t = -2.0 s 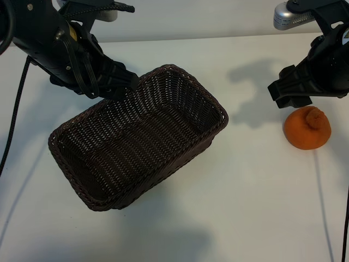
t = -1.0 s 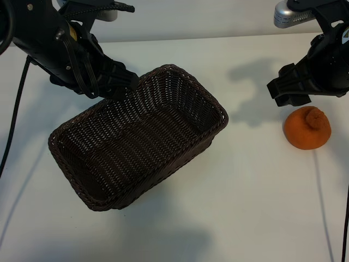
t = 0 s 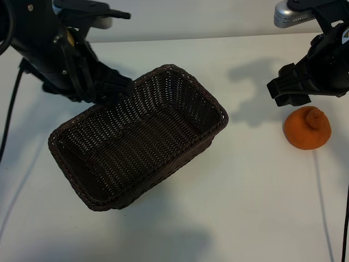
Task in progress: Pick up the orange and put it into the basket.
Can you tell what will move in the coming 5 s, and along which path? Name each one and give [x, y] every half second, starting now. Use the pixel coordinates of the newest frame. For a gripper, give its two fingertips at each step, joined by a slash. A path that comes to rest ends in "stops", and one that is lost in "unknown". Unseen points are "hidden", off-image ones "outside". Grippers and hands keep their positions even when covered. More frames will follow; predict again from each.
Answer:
robot's left gripper: [85, 96]/[115, 103] [39, 99]/[74, 100] [46, 135]/[79, 133] [58, 150]/[89, 145] [38, 153]/[71, 145] [44, 164]/[74, 152] [44, 167]/[72, 153] [52, 166]/[78, 153] [60, 167]/[85, 154] [69, 173]/[93, 161] [76, 172]/[89, 165]

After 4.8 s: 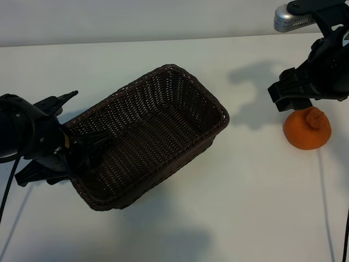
dark brown wicker basket: [140, 137] [152, 135] [155, 138] [156, 132] [143, 120] [132, 107] [148, 94] [165, 94] [172, 102] [177, 105] [180, 105]
robot's left gripper: [71, 174]/[92, 163] [82, 166]/[92, 161] [86, 154]/[93, 150] [79, 144]/[85, 140] [64, 127]/[70, 124] [52, 99]/[60, 97] [73, 79]/[80, 78] [103, 88]/[109, 86] [107, 88]/[113, 87] [117, 93]/[123, 92] [120, 94]/[125, 93]
robot's right gripper: [282, 104]/[312, 95] [283, 106]/[312, 97] [284, 106]/[312, 97] [284, 106]/[312, 97] [284, 106]/[312, 97] [283, 108]/[312, 99] stops

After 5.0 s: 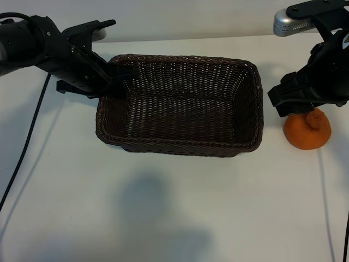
robot's left gripper: [120, 94]/[125, 92] [120, 96]/[126, 95] [122, 102]/[128, 100] [120, 105]/[131, 102] [102, 89]/[128, 83] [84, 80]/[111, 78] outside/[27, 71] outside outside outside outside

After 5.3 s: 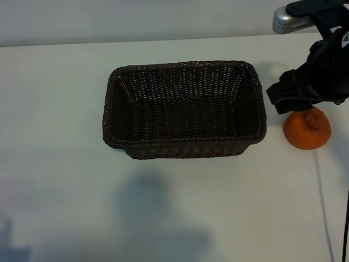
orange: [307, 128] [307, 128] [307, 128] [307, 128] [307, 128] [307, 128] [309, 128] [324, 97] [288, 91] [246, 90] [217, 97]
robot's right gripper: [281, 107]/[309, 99] [281, 107]/[309, 98] [286, 91]/[314, 82] [297, 97]/[325, 90] [306, 115]/[333, 111] [300, 129]/[323, 125] [311, 129]/[316, 128] [326, 90]/[332, 90] [316, 71]/[322, 71] [255, 63]/[259, 61] [215, 91]/[219, 90]

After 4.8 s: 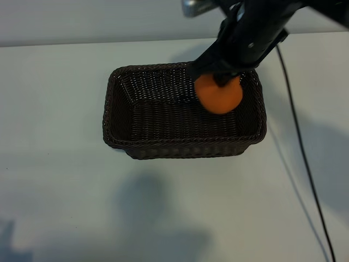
orange: [218, 91] [213, 111] [213, 114] stops
robot's right gripper: [218, 81]/[222, 79] [211, 105]/[214, 103] [208, 110]/[216, 105] [200, 101]/[227, 87] [287, 54]/[315, 41] outside outside outside outside outside outside

